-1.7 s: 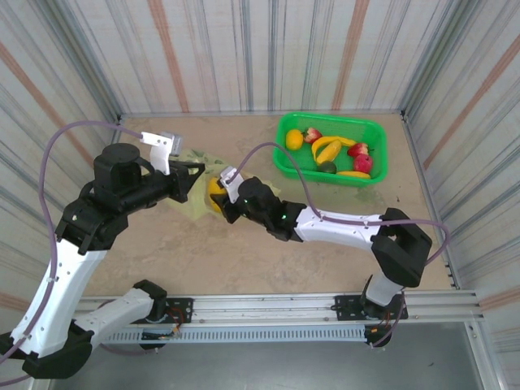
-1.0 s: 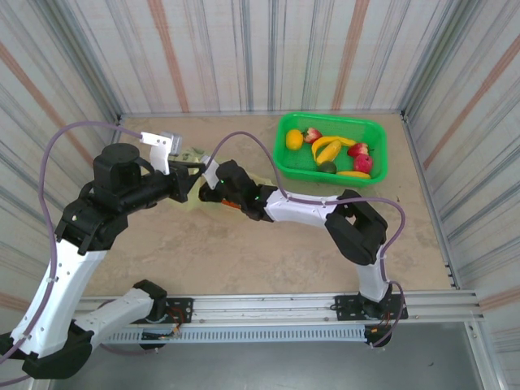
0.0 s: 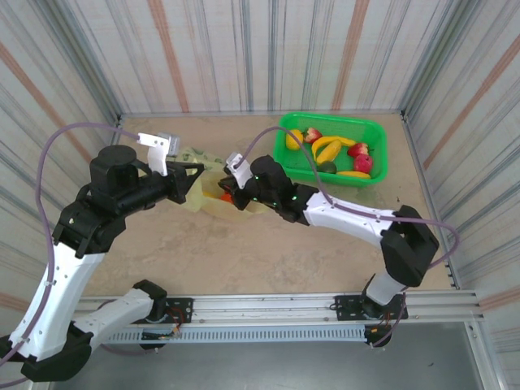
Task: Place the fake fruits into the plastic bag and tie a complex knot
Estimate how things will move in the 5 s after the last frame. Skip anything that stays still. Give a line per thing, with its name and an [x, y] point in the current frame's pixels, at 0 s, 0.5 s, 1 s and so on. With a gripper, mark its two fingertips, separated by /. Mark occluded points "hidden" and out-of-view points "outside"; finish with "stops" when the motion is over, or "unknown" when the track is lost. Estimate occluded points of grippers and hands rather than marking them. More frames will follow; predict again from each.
yellow mango: [329, 152] [329, 152] [329, 152] [329, 152] [329, 152] [329, 147] [317, 133] [263, 148] [222, 176] [213, 190] [212, 196]
robot's left gripper: [202, 168]/[202, 168] [203, 169]/[203, 169] [208, 165]/[208, 165] [214, 168]/[214, 168] [214, 169]/[215, 170] [212, 170]/[212, 170] [208, 175]/[208, 175] stops
robot's right gripper: [220, 185]/[222, 182] [259, 153]/[262, 151] [320, 135]/[332, 142] [325, 138]/[337, 150] [325, 147]/[335, 156] [327, 142]/[334, 149] [320, 121]/[327, 127] [252, 146]/[260, 144] [216, 175]/[225, 169] [206, 193]/[214, 186] [195, 191]/[208, 177]

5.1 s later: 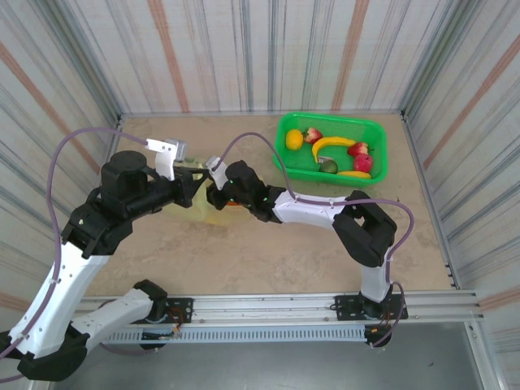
yellow lemon: [294, 140] [294, 140] [294, 140] [294, 140] [294, 140] [294, 140] [296, 139] [299, 139] [285, 134] [250, 151] [217, 188]
robot's left gripper: [207, 173]/[207, 173] [203, 173]/[203, 173] [200, 175]/[201, 175] [201, 174]/[201, 175] [203, 174]/[204, 174] [207, 174]/[207, 174] [208, 174]/[208, 174] [206, 174]/[207, 174] [203, 177]/[203, 177] [199, 179]/[200, 180] [198, 180]/[199, 180]
robot's right gripper: [196, 191]/[209, 178] [206, 184]/[214, 175] [224, 177]/[232, 170] [234, 145]/[247, 138] [292, 123]/[306, 126] [290, 129]/[307, 138] [289, 136]/[303, 146] [290, 140]/[302, 149] [292, 118]/[305, 125] [237, 153]/[251, 149] [220, 203]/[233, 194]

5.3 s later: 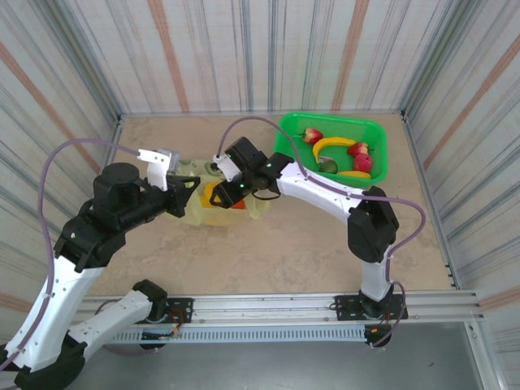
round pink-red fruit: [362, 163] [362, 163] [362, 163] [362, 163] [362, 163] [362, 163] [361, 163] [358, 162] [354, 162] [310, 165] [256, 168]
robot's right gripper: [213, 203]/[225, 194] [193, 202]/[209, 191] [201, 203]/[216, 194] [211, 186]/[219, 182] [242, 162]/[250, 160] [304, 145]/[319, 148] [342, 147]/[364, 152] [350, 157]/[371, 163] [346, 159]/[361, 164] [340, 136]/[356, 143] [249, 162]/[263, 159]

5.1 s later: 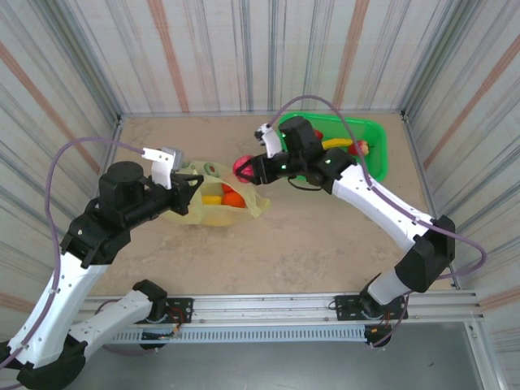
round pink-red fruit: [245, 169] [233, 181] [220, 193] [214, 196] [215, 186] stops
robot's right gripper: [239, 172]/[252, 167] [220, 198]/[232, 192] [206, 200]/[217, 194] [207, 193]/[222, 188] [209, 168]/[232, 162] [221, 151]/[240, 146] [259, 141]/[277, 141] [334, 141]/[348, 148] [346, 148]/[363, 159] [351, 158]/[362, 170] [350, 164]/[359, 176]

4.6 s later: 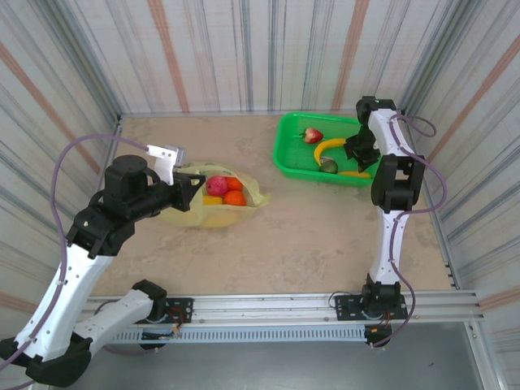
robot's right gripper: [350, 159]/[360, 172] [350, 164]/[359, 175] [349, 151]/[357, 164] [351, 146]/[360, 161] [347, 157]/[354, 174] [349, 158]/[355, 171] [340, 150]/[355, 159] [325, 159]/[344, 165] [329, 157]/[340, 161] [332, 131]/[347, 135] [321, 162]/[340, 164]

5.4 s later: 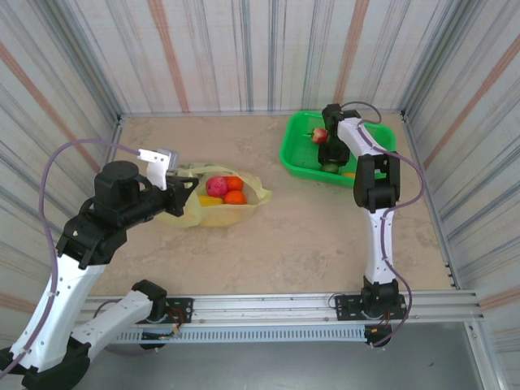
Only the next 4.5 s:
dark green avocado: [330, 165] [284, 161] [246, 174] [226, 192] [218, 192] [219, 203] [223, 209] stops
robot's left gripper: [197, 181]/[197, 182] [198, 181]/[198, 181] [198, 181]/[198, 181] [196, 181]/[197, 181] [197, 182]/[197, 182] [198, 181]/[198, 181] [198, 179]/[198, 179] [203, 178]/[204, 178] [208, 178]/[208, 179] [209, 179]/[210, 179]
robot's right gripper: [323, 164]/[336, 166] [304, 119]/[318, 121] [225, 170]/[237, 165] [208, 191]/[218, 185] [204, 176]/[217, 170] [200, 190]/[220, 180] [232, 160]/[250, 154] [346, 125]/[363, 143] [363, 155]/[368, 172] [360, 153]/[359, 169]

